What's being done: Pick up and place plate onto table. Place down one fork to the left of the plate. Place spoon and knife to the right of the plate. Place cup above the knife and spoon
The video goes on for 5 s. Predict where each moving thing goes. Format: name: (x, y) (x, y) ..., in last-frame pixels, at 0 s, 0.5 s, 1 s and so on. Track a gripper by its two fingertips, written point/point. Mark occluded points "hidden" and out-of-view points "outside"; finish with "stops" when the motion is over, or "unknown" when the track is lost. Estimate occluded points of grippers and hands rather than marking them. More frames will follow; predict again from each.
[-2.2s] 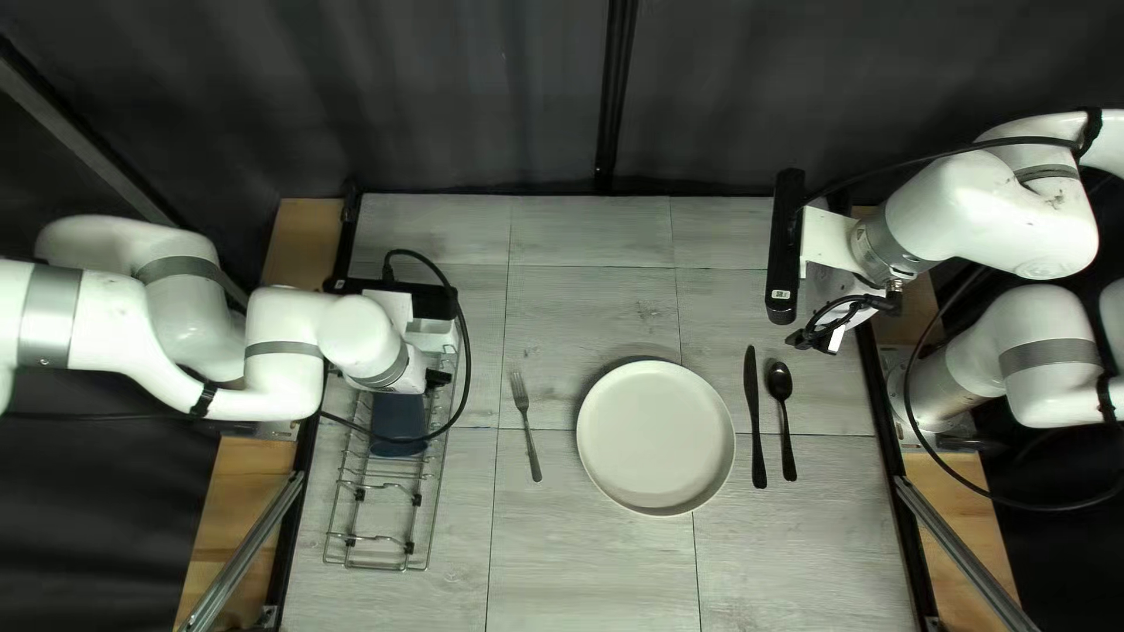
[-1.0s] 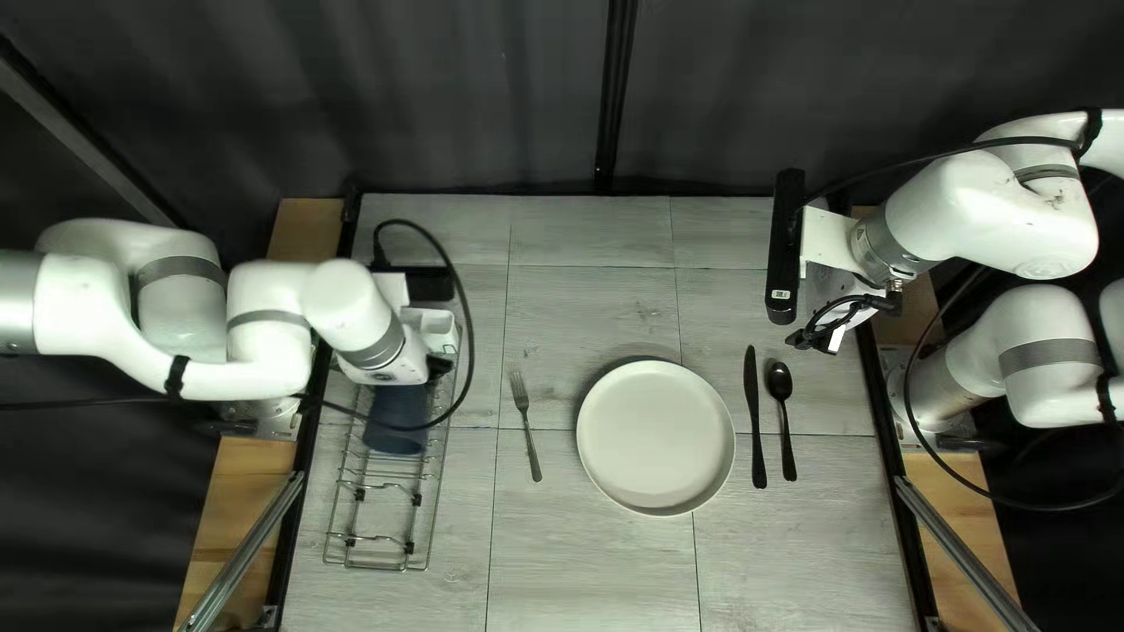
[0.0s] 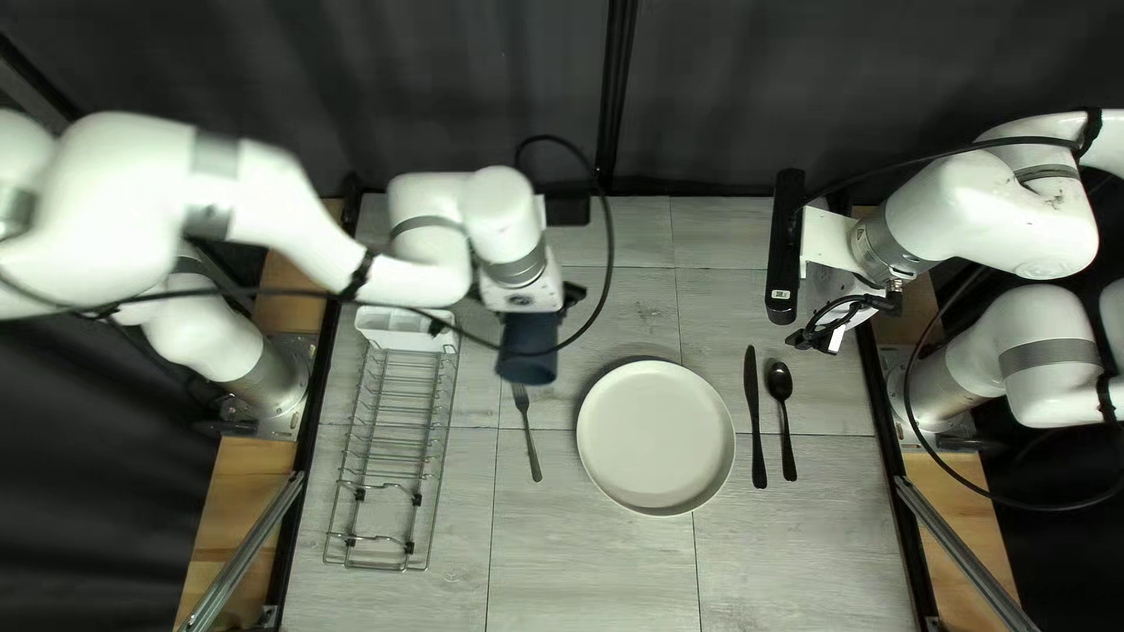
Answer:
dark blue cup: (530, 339) (557, 309) (580, 285) (589, 282) stops
robot's left gripper: (529, 318)/(529, 318) (567, 271)/(567, 271) (574, 269)/(574, 269) (587, 267)/(587, 267) (565, 273)/(616, 265) (541, 240)/(596, 234) (500, 234)/(557, 232) (407, 235)/(452, 260) (359, 244)/(382, 291) stops
robot's right gripper: (797, 337)/(801, 275) (797, 337)/(801, 275) (797, 337)/(801, 275) (797, 337)/(801, 275) (797, 337)/(801, 275) (797, 337)/(801, 275) (797, 337)/(801, 275) (797, 337)/(801, 275) (797, 337)/(801, 275) (793, 340)/(797, 277) (703, 373)/(706, 307)

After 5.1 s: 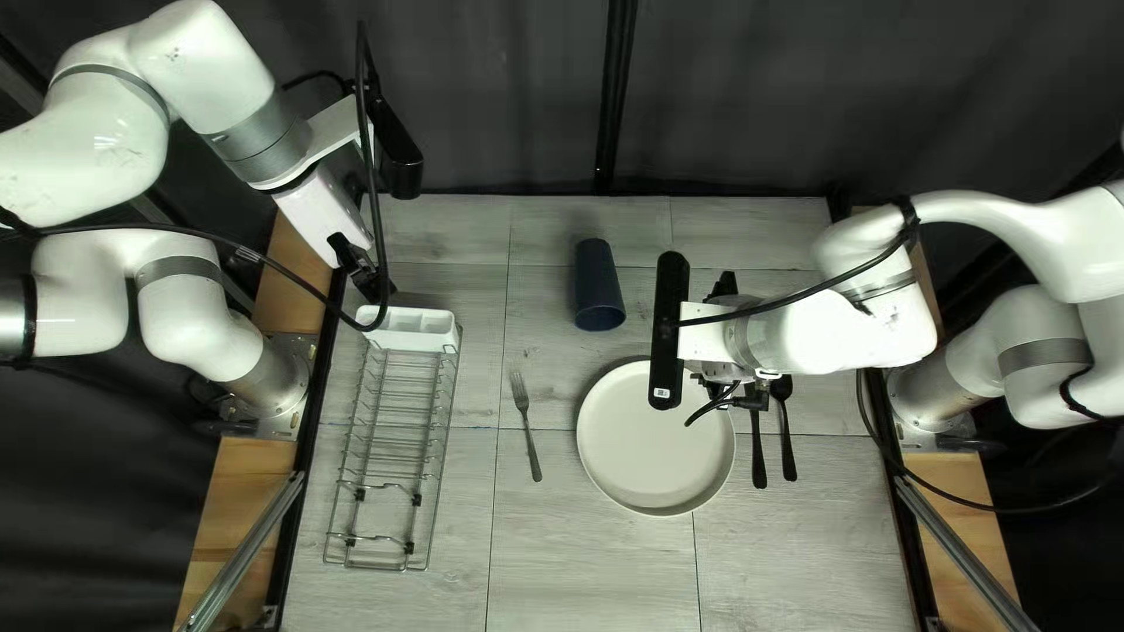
dark blue cup: (597, 284) (596, 284) (595, 284) (595, 284) (595, 284) (594, 277) (638, 277) (694, 280) (726, 286) (737, 296) (736, 300)
robot's right gripper: (701, 373)/(704, 308) (666, 379)/(670, 317) (635, 370)/(638, 311) (600, 333)/(604, 278) (601, 316)/(605, 263) (593, 274)/(593, 274) (608, 244)/(608, 244) (693, 256)/(693, 256) (721, 263)/(721, 263) (724, 267)/(724, 267) (739, 289)/(711, 249)

